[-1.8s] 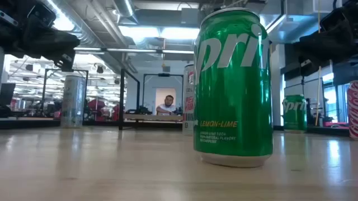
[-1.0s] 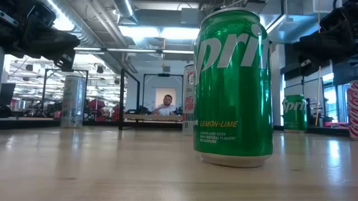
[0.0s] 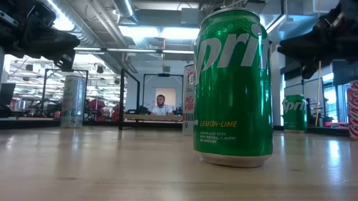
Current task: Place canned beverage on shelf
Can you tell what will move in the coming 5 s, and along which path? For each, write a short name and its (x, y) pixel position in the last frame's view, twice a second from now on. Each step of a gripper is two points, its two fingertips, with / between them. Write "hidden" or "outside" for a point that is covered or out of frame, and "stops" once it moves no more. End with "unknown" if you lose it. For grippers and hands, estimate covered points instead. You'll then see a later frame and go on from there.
robot's left gripper: (80, 42)/(78, 40) (92, 18)/(91, 16) (91, 15)/(90, 13) stops
robot's right gripper: (278, 46)/(277, 50) (255, 38)/(256, 42) (218, 36)/(223, 49) (194, 50)/(201, 64) (189, 74)/(198, 82) (189, 71)/(194, 76) (207, 50)/(211, 54) (220, 67)/(224, 69) (219, 81)/(222, 83) (219, 83)/(223, 86) (221, 69)/(226, 73)

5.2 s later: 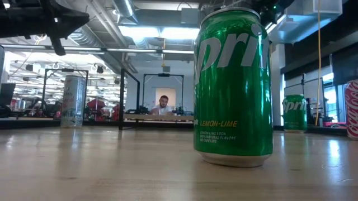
robot's left gripper: (89, 19)/(89, 17) (89, 19)/(88, 10) outside outside outside outside outside outside outside outside outside
robot's right gripper: (217, 56)/(222, 63) (200, 31)/(201, 46) (198, 18)/(199, 38) outside/(208, 16) outside outside outside outside outside outside outside

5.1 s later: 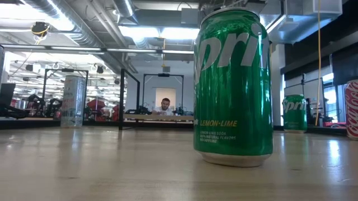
white and pink Celsius can: hidden hidden hidden hidden hidden hidden hidden hidden (4, 34) (85, 42) (149, 66)
robot's left gripper: outside outside outside outside outside outside outside outside outside (108, 22)/(98, 3) (163, 58)/(162, 50)
robot's right gripper: outside outside outside outside outside outside outside outside outside outside/(282, 20) (319, 23)/(290, 52)

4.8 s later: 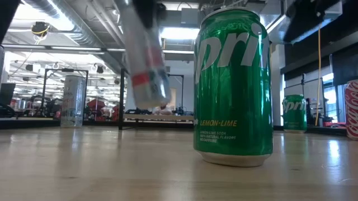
white and pink Celsius can: (144, 56) (159, 87) (166, 90) (165, 91) (165, 91) (165, 91) (165, 91) (165, 91) (165, 91) (180, 72) hidden
robot's left gripper: (156, 44)/(153, 32) (168, 71)/(167, 65) (176, 71)/(177, 61) (175, 50)/(175, 35) outside outside outside outside outside outside outside
robot's right gripper: (319, 11)/(287, 42) (323, 24)/(292, 55) (324, 25)/(292, 55) (322, 25)/(291, 54) outside/(251, 29) outside/(189, 20) (153, 14)/(168, 41) (152, 49)/(169, 66) (155, 59)/(167, 71) (172, 38)/(182, 49) (208, 29)/(218, 36)

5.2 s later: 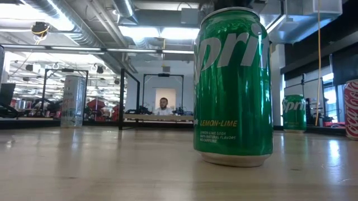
robot's right gripper: (213, 38)/(223, 42) (222, 62)/(233, 64) (222, 78)/(234, 79) (221, 79)/(235, 80) (223, 73)/(239, 75) (243, 55)/(256, 60) (297, 52)/(307, 57) (323, 63)/(331, 65) (356, 85)/outside outside outside

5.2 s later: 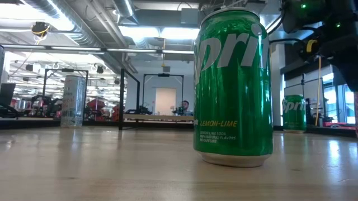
red Coca-Cola can: (357, 112) (357, 112) (357, 112) (353, 107) (315, 80) (268, 50) hidden hidden hidden hidden hidden
robot's right gripper: (356, 90)/outside (340, 80)/(346, 82) outside outside (301, 63)/(308, 71) (242, 53)/(244, 60) (239, 81)/(235, 84) (236, 84)/(230, 87) (234, 53)/(231, 63) (228, 43)/(235, 54) (230, 57)/(235, 67)

